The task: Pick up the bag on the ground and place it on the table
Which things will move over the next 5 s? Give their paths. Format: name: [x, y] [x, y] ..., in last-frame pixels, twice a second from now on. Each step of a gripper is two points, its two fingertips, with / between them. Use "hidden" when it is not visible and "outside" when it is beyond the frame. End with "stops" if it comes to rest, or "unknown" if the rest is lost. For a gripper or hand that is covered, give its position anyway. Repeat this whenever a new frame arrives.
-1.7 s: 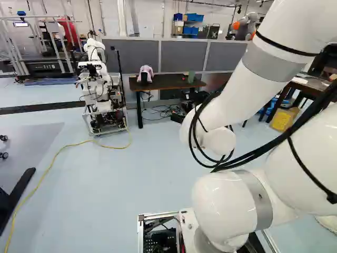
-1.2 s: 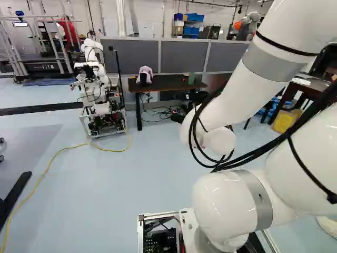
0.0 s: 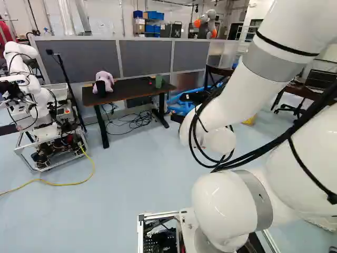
brown paper bag: hidden [190, 135] [189, 139] [188, 145] [188, 153] [188, 160] [189, 165] stops

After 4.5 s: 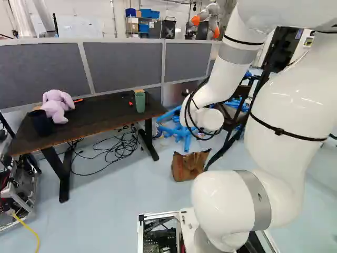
robot's right gripper: [178, 112]/[199, 112] [180, 115]/[200, 116] [182, 118]/[201, 120] [183, 122]/[200, 124] [182, 125]/[199, 127] [182, 129]/[198, 132] [182, 133]/[197, 139] [182, 135]/[195, 144] [182, 139]/[193, 151] [182, 144]/[192, 156] [185, 148]/[195, 161]

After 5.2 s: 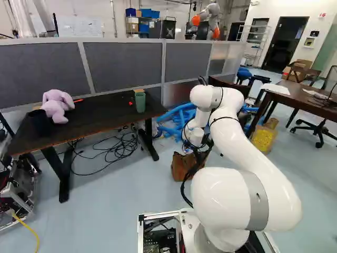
brown paper bag: [189, 166] [189, 166] [189, 166] [188, 167] [188, 168] [187, 169] [185, 172] [183, 177] [181, 182] [179, 185] [179, 188]
robot's right gripper: [187, 150]/[196, 163] [189, 154]/[198, 167] [189, 154]/[197, 166] [192, 160]/[193, 162] [192, 160]/[193, 160] [191, 160]/[192, 161] [190, 162]/[191, 163] [188, 164]/[189, 165] [187, 167]/[187, 168] [185, 171]/[186, 171] [185, 171]/[186, 172]

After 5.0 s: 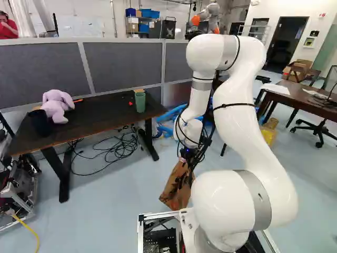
brown paper bag: [179, 188] [179, 187] [180, 184] [181, 182] [182, 179] [183, 177] [184, 174] [187, 172] [190, 170] [193, 166] [195, 158]
robot's right gripper: [185, 171]/[186, 172] [187, 170]/[188, 170] [188, 168]/[189, 168] [189, 164]/[190, 165] [190, 161]/[191, 162] [191, 158]/[192, 159] [193, 155]/[194, 156] [196, 152]/[197, 153] [200, 149]/[201, 150] [203, 145]/[204, 146] [206, 140]/[208, 141]

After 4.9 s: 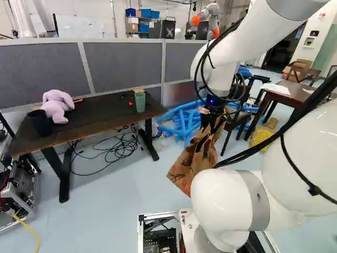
brown paper bag: [195, 160] [197, 153] [199, 145] [199, 143] stops
robot's right gripper: [206, 141]/[207, 142] [209, 136]/[210, 136] [210, 128]/[212, 128] [210, 124]/[211, 125] stops

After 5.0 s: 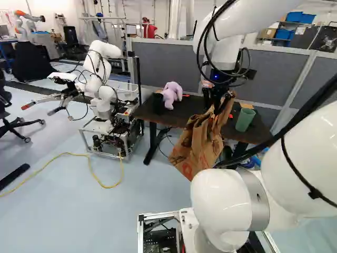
brown paper bag: [199, 142] [200, 142] [201, 140] [200, 134] [200, 128] [200, 121] [202, 114] [204, 109] [204, 106] [205, 104] [204, 103]
robot's right gripper: [210, 124]/[211, 125] [210, 124]/[211, 125] [210, 123]/[211, 123] [209, 117]/[210, 118] [208, 113]/[209, 113] [208, 106]/[209, 107] [210, 101]/[211, 101] [211, 97]/[212, 98] [212, 95]/[213, 95] [211, 93]/[212, 94] [211, 92]/[211, 92]

